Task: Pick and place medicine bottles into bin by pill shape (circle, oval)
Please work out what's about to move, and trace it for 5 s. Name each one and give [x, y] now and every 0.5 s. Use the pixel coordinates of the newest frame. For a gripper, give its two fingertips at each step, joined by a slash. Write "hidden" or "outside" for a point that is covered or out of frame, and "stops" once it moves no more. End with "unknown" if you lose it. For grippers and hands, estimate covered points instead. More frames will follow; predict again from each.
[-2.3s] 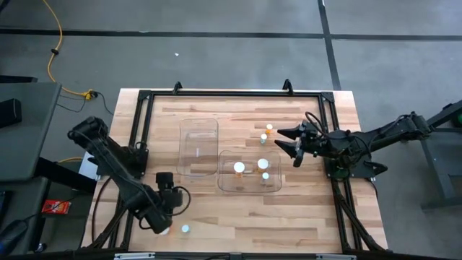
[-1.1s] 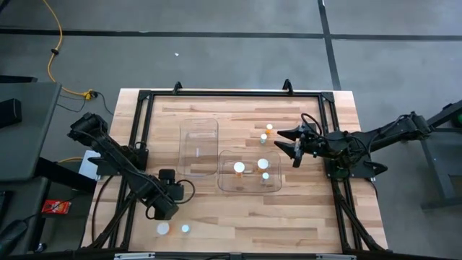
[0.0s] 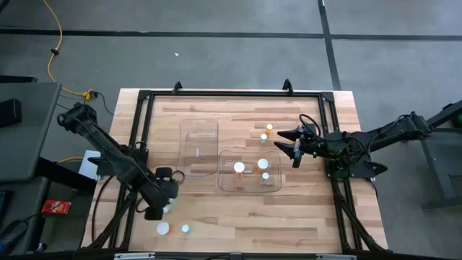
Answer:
small teal pill bottle: [173, 201] [189, 155] [196, 139] hidden hidden hidden hidden hidden hidden [196, 140] [196, 140]
robot's left gripper: [171, 197]/[170, 203] [186, 150]/[186, 156] [193, 135]/[193, 140] [197, 133]/[197, 138] [199, 133]/[199, 138] [196, 135]/[196, 140] [195, 135]/[195, 140] [195, 133]/[195, 140] [199, 125]/[201, 134] [201, 131]/[202, 139] [199, 140]/[200, 148]

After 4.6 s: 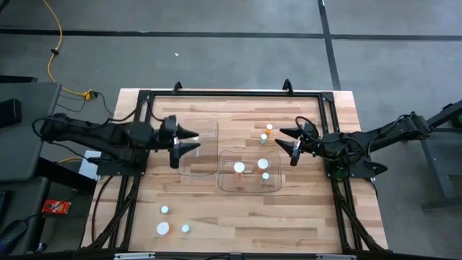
robot's right gripper: [275, 139]/[279, 130] [275, 140]/[279, 130] [275, 141]/[279, 131] [275, 137]/[279, 129] [276, 132]/[282, 126] [281, 145]/[287, 136] [277, 141]/[282, 133] [270, 136]/[275, 129] [264, 138]/[268, 131] [265, 135]/[267, 132] [264, 131]/[265, 128]

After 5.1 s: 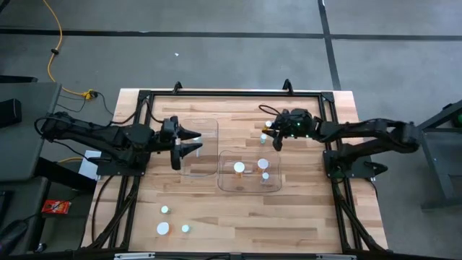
small orange pill bottle: [267, 128] [256, 133] [249, 146] [248, 148] [248, 147] [248, 148] [248, 148] [235, 142] [208, 138] [200, 145] [201, 148]
robot's left gripper: [202, 135]/[203, 144] [222, 132]/[224, 142] [246, 134]/[248, 147] [251, 141]/[252, 155] [250, 139]/[252, 151] [251, 142]/[252, 149] [251, 143]/[251, 149] [239, 136]/[239, 141] [208, 134]/[209, 139] [200, 139]/[202, 143] [202, 144]/[203, 148]
robot's right gripper: [262, 132]/[263, 129] [251, 137]/[252, 133] [245, 150]/[246, 146] [244, 153]/[244, 149] [243, 153]/[243, 149] [243, 153]/[243, 149] [243, 153]/[243, 149] [249, 148]/[251, 137] [253, 143]/[256, 132] stops

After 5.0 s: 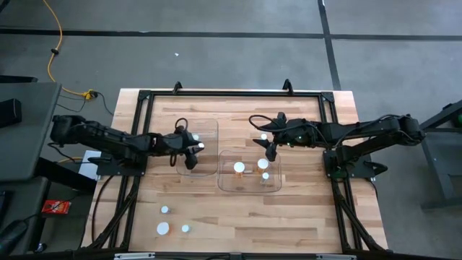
small orange pill bottle: [201, 148] [202, 149] [208, 154] stops
small teal pill bottle: [263, 139] [263, 139] [263, 139] [263, 139] [263, 139] [263, 139] hidden hidden hidden hidden [247, 126]
robot's left gripper: [202, 144]/[203, 148] [201, 144]/[204, 150] [202, 144]/[204, 151] [202, 127]/[203, 137] [199, 118]/[199, 130] [198, 113]/[200, 124] [198, 113]/[200, 123] [198, 113]/[200, 123] [197, 112]/[200, 122] [197, 111]/[200, 121] [199, 117]/[200, 127]
robot's right gripper: [253, 140]/[257, 129] [253, 140]/[257, 129] [253, 140]/[257, 129] [252, 139]/[256, 128] [250, 138]/[253, 127] [253, 131]/[259, 123] [262, 134]/[271, 130] [259, 139]/[268, 135] [260, 138]/[267, 135] [255, 131]/[258, 130] [251, 128]/[252, 124]

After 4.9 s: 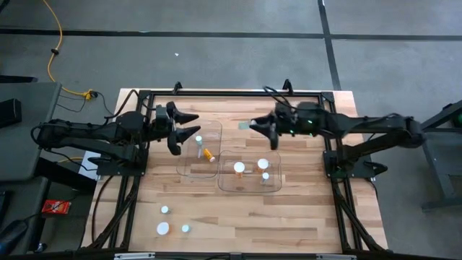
small teal pill bottle: [247, 125] [245, 132] [234, 133] [216, 138] [216, 141] [214, 143] [209, 145] stops
robot's left gripper: [199, 116]/[200, 126] [200, 121]/[200, 131] [198, 117]/[197, 127] [191, 115]/[188, 126] [192, 115]/[188, 126] [192, 115]/[188, 126] [193, 117]/[190, 127] [198, 120]/[196, 131] [202, 122]/[201, 133] [192, 166]/[189, 176] [167, 207]/[164, 216]
robot's right gripper: [250, 126]/[251, 122] [252, 133]/[252, 128] [235, 136]/[236, 132] [213, 141]/[215, 136] [214, 146]/[215, 141] [214, 148]/[216, 140] [224, 145]/[226, 135] [257, 142]/[259, 132] [260, 142]/[262, 131] stops

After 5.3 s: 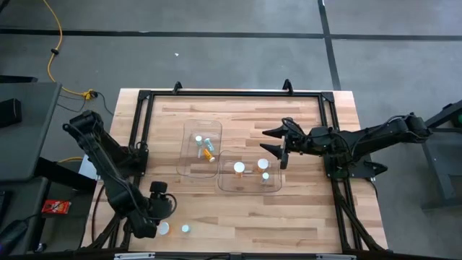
small clear pill bottle: hidden hidden hidden hidden hidden [186, 177] [206, 147] [209, 147] [227, 159] hidden hidden
robot's left gripper: [167, 208]/[165, 217] [165, 205]/[163, 216] [165, 204]/[164, 216] [166, 204]/[165, 214] [166, 208]/[165, 213] [183, 172]/[184, 178] [200, 144]/[201, 149] [204, 144]/[205, 150] [225, 155]/[225, 161] [239, 175]/[237, 181] [237, 175]/[236, 181]

